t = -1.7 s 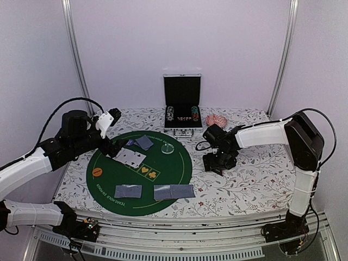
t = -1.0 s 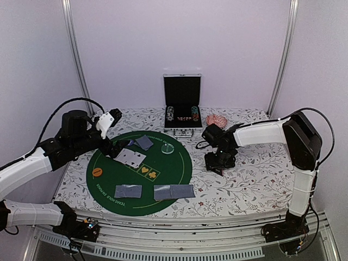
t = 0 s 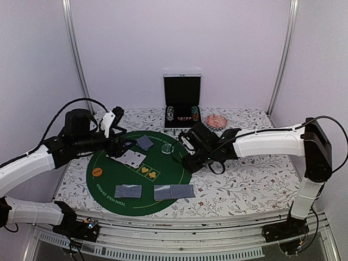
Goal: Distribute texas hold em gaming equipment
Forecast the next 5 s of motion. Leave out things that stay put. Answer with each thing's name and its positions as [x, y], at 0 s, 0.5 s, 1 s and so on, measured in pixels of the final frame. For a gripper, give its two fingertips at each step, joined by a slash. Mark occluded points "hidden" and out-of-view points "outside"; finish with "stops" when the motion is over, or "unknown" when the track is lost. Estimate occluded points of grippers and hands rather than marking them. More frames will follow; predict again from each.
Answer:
black and red triangular marker: hidden hidden hidden hidden [136, 155] [106, 176] [101, 181] [99, 184] stops
robot's left gripper: [126, 131]/[136, 142] [141, 143]/[147, 146] [153, 152]/[158, 154] [159, 153]/[160, 153] [131, 152]/[132, 152] [102, 177]/[103, 176] [95, 186]/[100, 177] [82, 178]/[93, 162] [146, 141]/[162, 152] [176, 179]/[178, 202] [175, 179]/[178, 200]
robot's right gripper: [184, 165]/[196, 158] [153, 159]/[163, 145] [152, 160]/[161, 145] [152, 160]/[161, 145] [158, 167]/[173, 143] [166, 172]/[181, 150] [166, 168]/[183, 147] [169, 159]/[187, 141] [192, 146]/[210, 142] [192, 165]/[209, 164] [192, 168]/[210, 166]

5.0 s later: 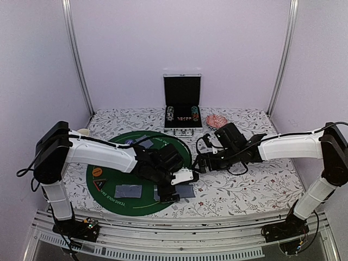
stack of blue-backed cards: [166, 192] [166, 192] [170, 191] [174, 190] [174, 188] stops
blue-backed playing card: [182, 191] [182, 191] [180, 190] [177, 189] [177, 186] [177, 185] [177, 184] [177, 183] [178, 183] [178, 183] [180, 186]
robot's left gripper: [175, 179]/[178, 200] [174, 184]/[176, 201] [172, 187]/[174, 199] [168, 186]/[170, 198] [169, 181]/[171, 194] stops
robot's right gripper: [192, 168]/[210, 166] [196, 170]/[213, 169] [195, 176]/[211, 176] [188, 180]/[201, 179] [186, 185]/[192, 185] [190, 185]/[190, 185] [188, 183]/[192, 183] [185, 182]/[187, 182] [190, 183]/[190, 183] [187, 181]/[192, 182] [184, 182]/[185, 182]

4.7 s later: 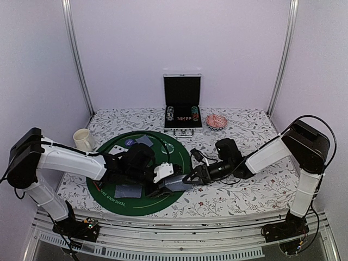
stack of blue-backed cards: [172, 185] [171, 189] [167, 192] [162, 193] stops
blue-backed playing card: [178, 183] [181, 188] [184, 186] [185, 180] [184, 180] [184, 180] [184, 181] [183, 179] [188, 182] [191, 182] [149, 161]
blue-backed playing card: hidden hidden hidden [183, 179] [182, 178] [182, 179] [180, 178] [179, 177] [181, 179] [164, 159] [122, 126]
robot's left gripper: [170, 179]/[172, 193] [170, 182]/[172, 197] [171, 179]/[173, 199] [167, 165]/[170, 176] [170, 176]/[171, 179] [171, 179]/[171, 181] [168, 179]/[167, 182] [176, 183]/[176, 184] [178, 183]/[178, 183] [161, 163]/[161, 163] [121, 132]/[121, 132]
robot's right gripper: [184, 181]/[188, 182] [187, 185]/[187, 185] [190, 185]/[190, 185] [192, 175]/[192, 174] [190, 177]/[190, 177] [190, 178]/[190, 178] [190, 178]/[190, 177] [188, 175]/[188, 175] [192, 180]/[192, 179] [196, 178]/[196, 178] [152, 157]/[152, 157]

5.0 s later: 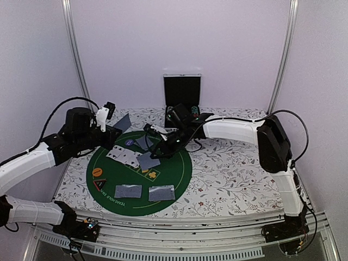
blue-backed playing card: [148, 160] [148, 173] [147, 171] [146, 168] stops
blue-backed playing card: [121, 125] [118, 125] [118, 125] [118, 126] [121, 127] [131, 133] [140, 137] [145, 139] [148, 152] [152, 171] [156, 175]
robot's left gripper: [121, 132]/[121, 132] [117, 132]/[117, 132] [117, 132]/[117, 132] [117, 132]/[117, 132] [118, 133]/[118, 133] [131, 137]/[131, 137] [140, 147]/[140, 147] [133, 141]/[134, 147] [124, 137]/[129, 141] [120, 138]/[125, 142] [120, 138]/[125, 142]
robot's right gripper: [152, 157]/[152, 157] [152, 171]/[152, 170] [151, 167]/[151, 166] [148, 164]/[149, 158] [148, 163]/[151, 150] [149, 132]/[157, 113] [147, 137]/[147, 136] [154, 144]/[154, 144] [151, 149]/[151, 149] [157, 172]/[157, 172] [161, 172]/[161, 171]

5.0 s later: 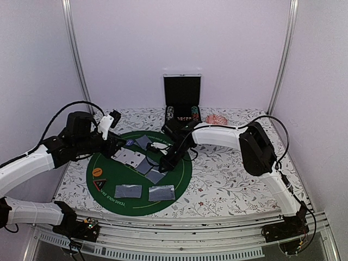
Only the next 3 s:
robot's left gripper: [120, 138]/[125, 142] [120, 138]/[125, 142] [120, 138]/[126, 142] [109, 129]/[126, 136] [72, 142]/[92, 138] [66, 140]/[87, 136] [75, 133]/[94, 132]
robot's right gripper: [161, 171]/[161, 171] [158, 171]/[162, 166] [160, 167]/[169, 156] [219, 107]/[236, 100] [272, 136]/[291, 137] [264, 140]/[282, 139] [263, 133]/[281, 132]

